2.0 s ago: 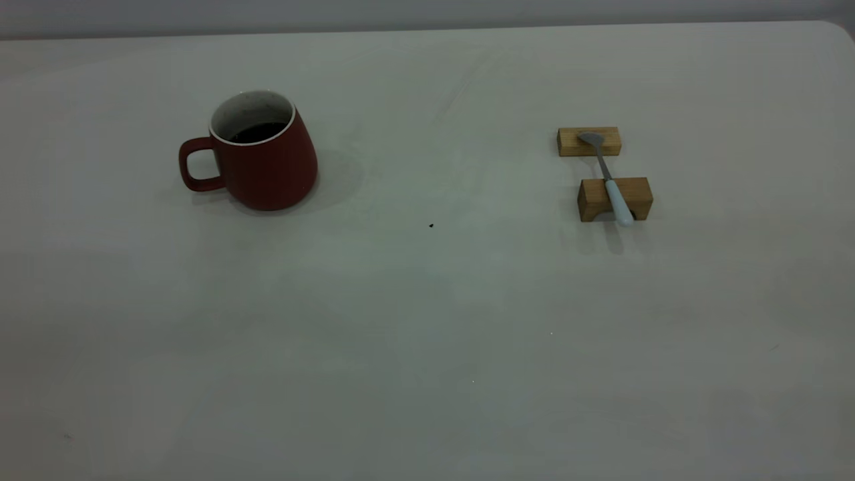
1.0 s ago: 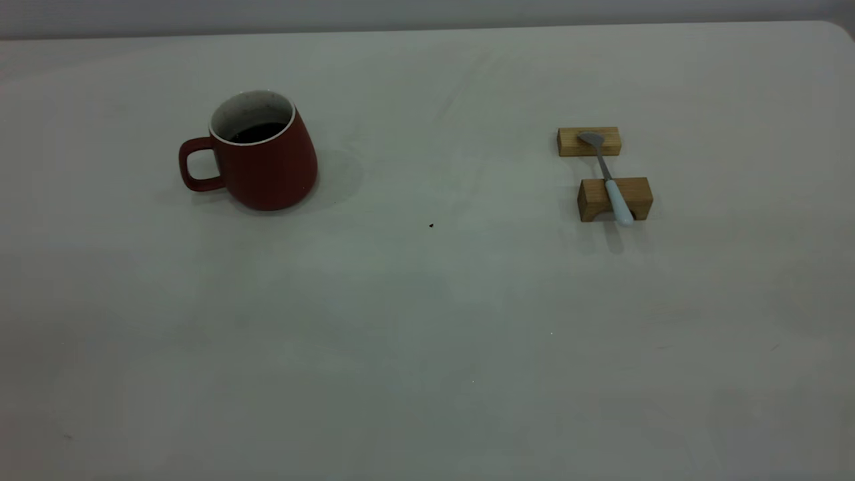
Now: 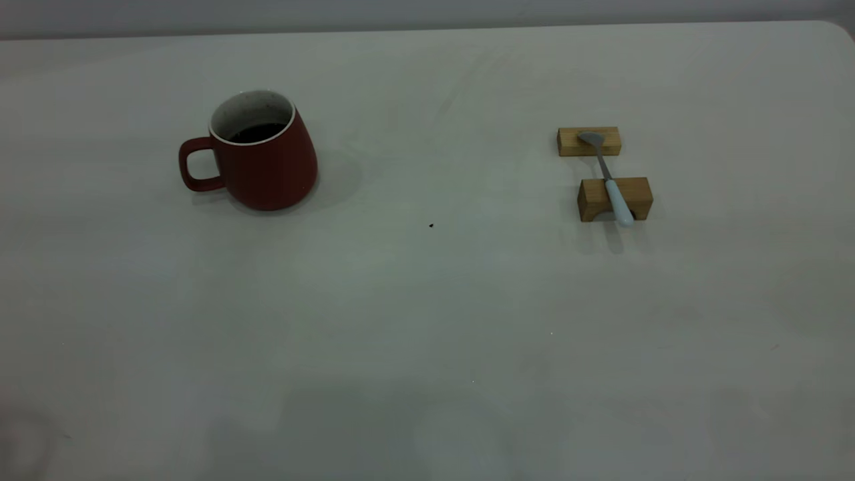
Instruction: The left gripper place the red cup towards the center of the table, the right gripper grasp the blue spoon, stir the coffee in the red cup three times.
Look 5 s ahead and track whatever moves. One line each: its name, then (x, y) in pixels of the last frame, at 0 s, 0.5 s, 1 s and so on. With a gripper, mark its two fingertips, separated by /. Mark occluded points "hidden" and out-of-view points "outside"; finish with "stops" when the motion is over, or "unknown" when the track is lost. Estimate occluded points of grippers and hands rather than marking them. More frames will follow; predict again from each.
red cup: (255, 151) (255, 151) (255, 151) (258, 151) (262, 151) (283, 149) (358, 147) (389, 146) stops
robot's left gripper: outside outside (92, 72)/(115, 110) (166, 109)/(171, 144) (198, 139)/(201, 173) (232, 159)/(223, 196) (314, 155)/(302, 195) (344, 154)/(336, 195) outside outside outside

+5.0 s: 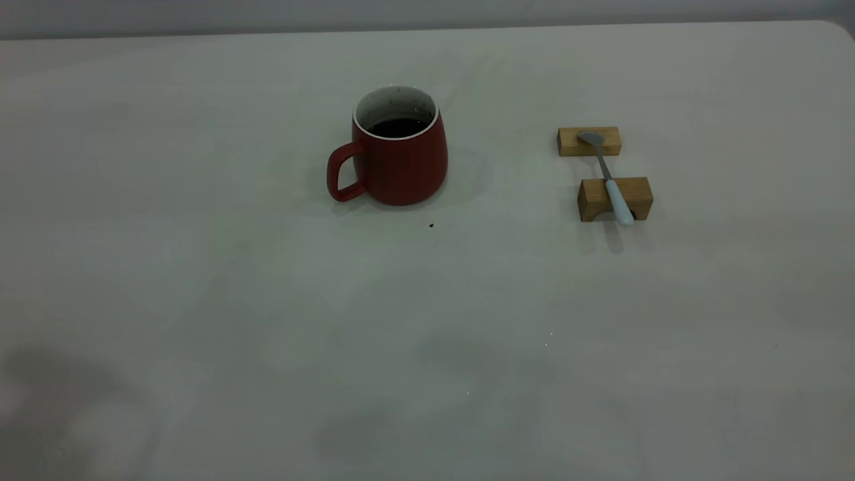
robot's right gripper: outside outside outside outside outside outside outside (640, 110)/(702, 123) (576, 163)/(635, 167) (589, 213)/(646, 212) (592, 226)/(648, 223)

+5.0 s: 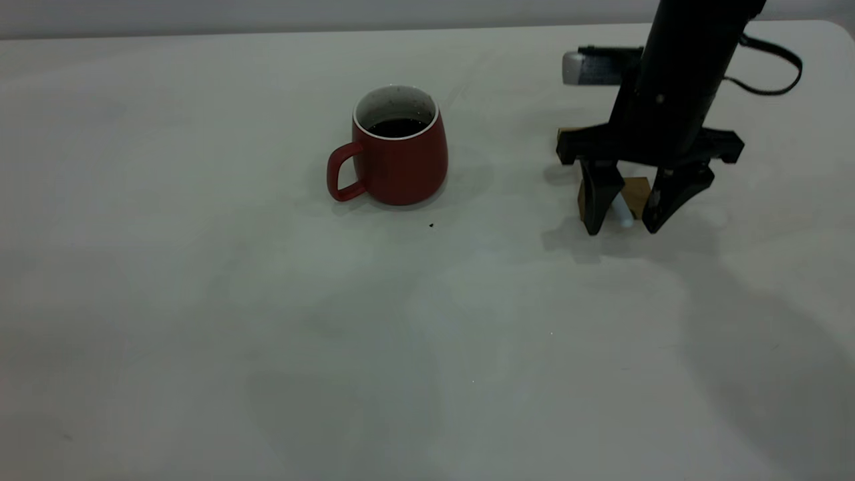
blue-handled spoon: (608, 178) (610, 177) (614, 151) (613, 100) hidden hidden (381, 36) (390, 66) (401, 87) (411, 103) (416, 95)
robot's right gripper: (592, 226)/(648, 223) (596, 228)/(650, 226) (624, 230)/(636, 229) (546, 130)/(559, 135) (383, 5)/(393, 21) outside outside (360, 60)/(359, 70) (337, 53)/(337, 64) (362, 65)/(361, 75) (366, 39)/(365, 49)

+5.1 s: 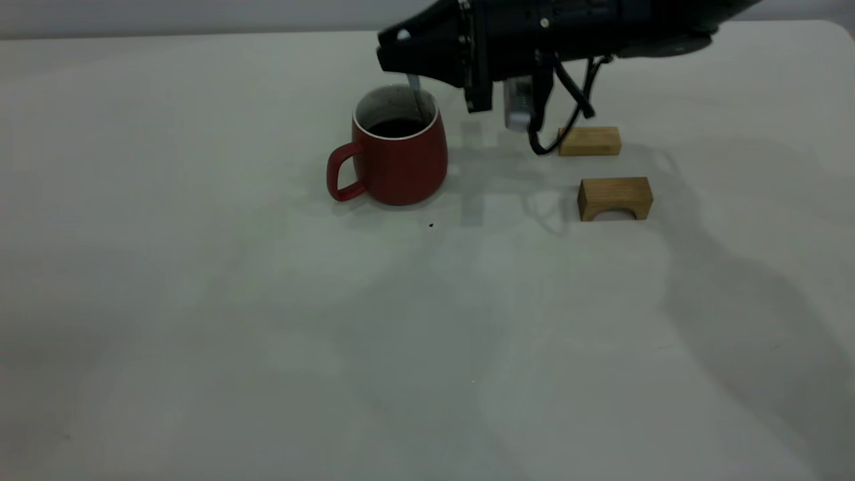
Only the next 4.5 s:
blue-handled spoon: (417, 94) (410, 111) (409, 104) (376, 131) (371, 123) stops
robot's right gripper: (383, 47)/(382, 57) (347, 82)/(346, 92) (372, 59)/(371, 68) (371, 73)/(381, 115) (473, 82)/(517, 108) outside outside outside outside outside

